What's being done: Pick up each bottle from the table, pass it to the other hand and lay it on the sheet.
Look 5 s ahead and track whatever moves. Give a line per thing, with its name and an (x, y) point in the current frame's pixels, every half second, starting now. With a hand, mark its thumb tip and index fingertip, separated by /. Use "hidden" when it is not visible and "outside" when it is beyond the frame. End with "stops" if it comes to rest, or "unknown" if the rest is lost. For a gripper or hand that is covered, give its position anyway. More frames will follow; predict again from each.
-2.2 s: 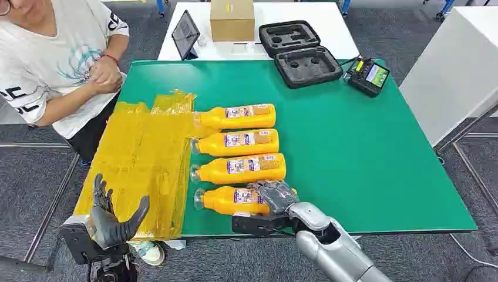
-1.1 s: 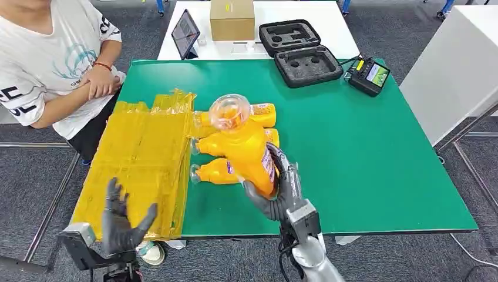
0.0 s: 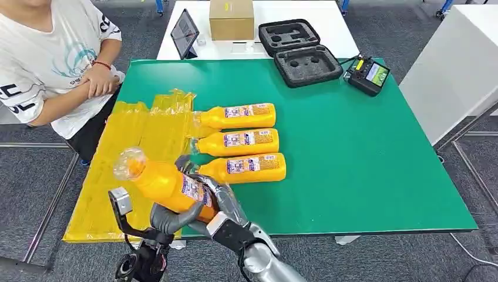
orange detergent bottle: (169, 187) (160, 191) (166, 198) (167, 198) (166, 193) (168, 185) (160, 178) (140, 170) (134, 168) stops
left robot hand: (201, 204)/(185, 157) (194, 203)/(180, 160) (186, 204)/(167, 162) (185, 202)/(167, 167) (184, 195)/(167, 170) (187, 187)/(167, 162) (183, 180)/(150, 158) (164, 173)/(130, 157) (155, 177)/(144, 153) (149, 178)/(152, 150) (149, 178)/(154, 148)
right robot hand: (189, 224)/(191, 175) (184, 224)/(181, 178) (183, 226)/(186, 187) (184, 227)/(186, 188) (183, 221)/(184, 182) (180, 217)/(185, 172) (186, 227)/(200, 158) (201, 236)/(216, 143) (201, 237)/(213, 141) (192, 234)/(208, 142) (173, 221)/(201, 145)

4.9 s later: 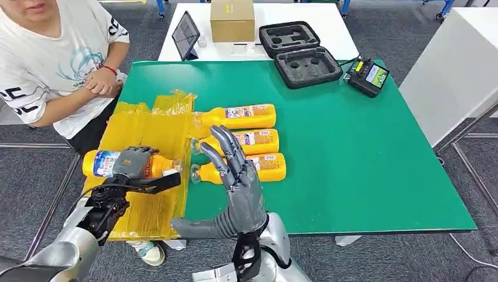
orange detergent bottle: (131, 165) (135, 162) (135, 162) (135, 167) (135, 166) (137, 139) (143, 101) stops
orange detergent bottle: (240, 169) (240, 169) (240, 169) (240, 169) (240, 169) (240, 169) (240, 169) (240, 168) (242, 168) (245, 168) (226, 167)
left robot hand: (148, 178)/(153, 149) (153, 178)/(158, 143) (165, 164)/(161, 142) (124, 153)/(123, 124) (100, 146)/(68, 126) (89, 145)/(32, 129) (99, 148)/(34, 129) (108, 146)/(47, 125) (112, 145)/(53, 123) stops
right robot hand: (173, 224)/(202, 145) (176, 208)/(198, 146) (177, 208)/(197, 149) (177, 212)/(194, 157) (222, 199)/(227, 151) (251, 189)/(253, 143) (250, 186)/(258, 142) (244, 189)/(246, 151) (245, 189)/(240, 155) (251, 185)/(247, 156) (236, 186)/(231, 155)
human hand on the left: (114, 79)/(122, 83) (115, 81)/(123, 86) (94, 88)/(102, 93) (73, 113)/(76, 121) (94, 134)/(89, 150) (108, 127)/(103, 144) (104, 106)/(106, 117) (97, 126)/(97, 139) (104, 140)/(100, 155) stops
human hand on the right: (86, 79)/(88, 90) (88, 83)/(89, 94) (106, 55)/(111, 60) (133, 59)/(152, 58) (134, 59)/(152, 57) (134, 59)/(152, 57) (134, 57)/(150, 56) (137, 55)/(150, 58) (144, 58)/(154, 63) stops

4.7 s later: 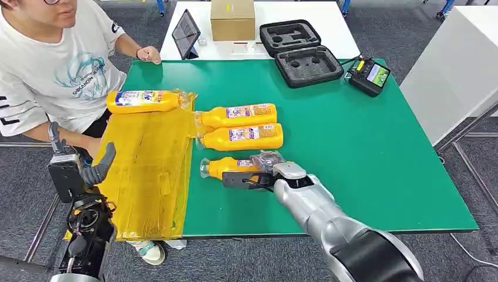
orange detergent bottle: (247, 168) (212, 167) (234, 140) (234, 136) (220, 148) (194, 162) (189, 167) (183, 171) (181, 171) (157, 161) (127, 147)
left robot hand: (111, 143)/(54, 122) (113, 146)/(56, 125) (127, 160)/(88, 138) (174, 181)/(160, 147) (191, 189)/(179, 150) (194, 186)/(174, 156) (197, 186)/(178, 157) (201, 186)/(183, 158) (201, 183)/(182, 157) (180, 170)/(148, 151) (147, 156)/(109, 139)
right robot hand: (254, 184)/(251, 157) (224, 187)/(219, 154) (230, 163)/(247, 136) (226, 163)/(252, 136) (216, 176)/(239, 147) (195, 196)/(211, 160) (194, 199)/(205, 160) (192, 203)/(199, 160) (189, 203)/(195, 157) (178, 206)/(190, 145) (184, 220)/(205, 125)
human hand on the right: (145, 58)/(155, 62) (143, 58)/(154, 63) (143, 57)/(154, 62) (143, 55)/(155, 57) (148, 53)/(162, 53) stops

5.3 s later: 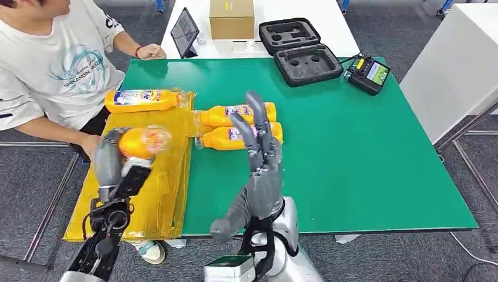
orange detergent bottle: (132, 144) (153, 164) (153, 165) (153, 171) (154, 173) (155, 175) (154, 175) (140, 142) (132, 122) stops
orange detergent bottle: (240, 137) (240, 137) (240, 137) (240, 137) (240, 137) (240, 137) (240, 137) (240, 137) (240, 153) (239, 179) (239, 184)
left robot hand: (145, 161)/(123, 129) (162, 178)/(165, 147) (162, 181)/(167, 152) (165, 191)/(181, 152) (168, 177)/(171, 142) (153, 139)/(146, 121) (100, 114)/(30, 84) (75, 126)/(12, 129) (62, 136)/(1, 159) (66, 143)/(0, 162) (69, 149)/(0, 162)
right robot hand: (213, 231)/(233, 115) (158, 220)/(185, 130) (153, 206)/(177, 137) (157, 204)/(179, 137) (158, 206)/(177, 141) (161, 210)/(179, 147) (202, 179)/(210, 132) (238, 166)/(244, 121) (258, 158)/(263, 113) (254, 160)/(258, 114) (248, 174)/(249, 128)
human hand on the left: (102, 138)/(97, 156) (102, 137)/(97, 156) (103, 139)/(97, 157) (103, 140)/(97, 158) (103, 138)/(97, 156) (103, 133)/(98, 150) (127, 153)/(121, 165) (107, 122)/(107, 141) (92, 112)/(95, 132) (92, 129)/(92, 146) (99, 138)/(95, 155)
human hand on the right: (146, 57)/(162, 57) (146, 58)/(163, 58) (147, 59)/(163, 60) (147, 59)/(163, 60) (147, 59)/(163, 60) (147, 58)/(163, 58) (147, 57)/(163, 58) (163, 95)/(185, 97) (179, 141)/(200, 145) (195, 157)/(212, 162) (208, 132)/(229, 133)

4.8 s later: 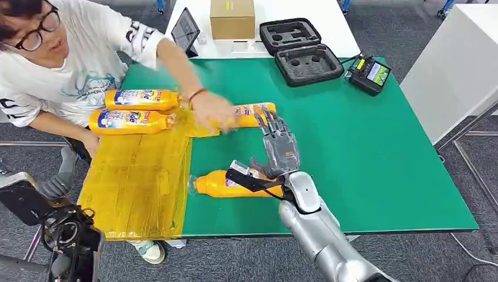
orange detergent bottle: (239, 184) (240, 183) (241, 183) (241, 184) (240, 185) (240, 185) (240, 186) (225, 200) (218, 164) (227, 131) (246, 122)
orange detergent bottle: (236, 117) (231, 134) (229, 145) stops
left robot hand: (68, 147)/(0, 161) (72, 153)/(1, 164) (73, 157)/(2, 167) (71, 159)/(2, 171) (68, 162)/(2, 175) (68, 162)/(2, 175) (68, 160)/(1, 172) (71, 159)/(0, 165) (72, 165)/(6, 165) (73, 172)/(13, 171) (111, 172)/(75, 157)
right robot hand: (252, 161)/(256, 115) (243, 193)/(238, 147) (241, 211)/(231, 166) (249, 209)/(238, 165) (257, 207)/(245, 164) (259, 206)/(247, 164) (260, 203)/(248, 167) (246, 213)/(233, 181) (235, 192)/(236, 154) (237, 170)/(250, 129) (247, 160)/(266, 124)
human hand on the right: (206, 129)/(226, 132) (211, 137)/(234, 136) (195, 121)/(215, 118) (151, 68)/(156, 65) (106, 15)/(96, 12) (97, 63)/(96, 69) (113, 78)/(113, 86) (121, 79)/(120, 87) stops

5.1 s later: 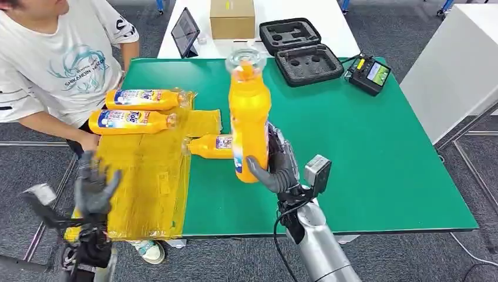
orange detergent bottle: (250, 121) (201, 160) (192, 173) (178, 182) (180, 179) (182, 176) (151, 157) (119, 134) (133, 151) (136, 161) (135, 168)
left robot hand: (119, 171)/(88, 153) (188, 189)/(172, 151) (192, 191)/(175, 156) (189, 186)/(181, 145) (192, 182)/(182, 145) (195, 179)/(183, 147) (166, 155)/(144, 131) (131, 151)/(134, 114) (146, 163)/(149, 132) (149, 172)/(155, 143) (154, 181)/(163, 148)
right robot hand: (249, 158)/(268, 124) (213, 192)/(222, 156) (207, 204)/(213, 168) (200, 216)/(199, 175) (197, 215)/(199, 169) (193, 213)/(200, 163) (209, 195)/(225, 130) (250, 218)/(254, 118) (245, 220)/(237, 123) (241, 217)/(226, 124) (239, 216)/(221, 122)

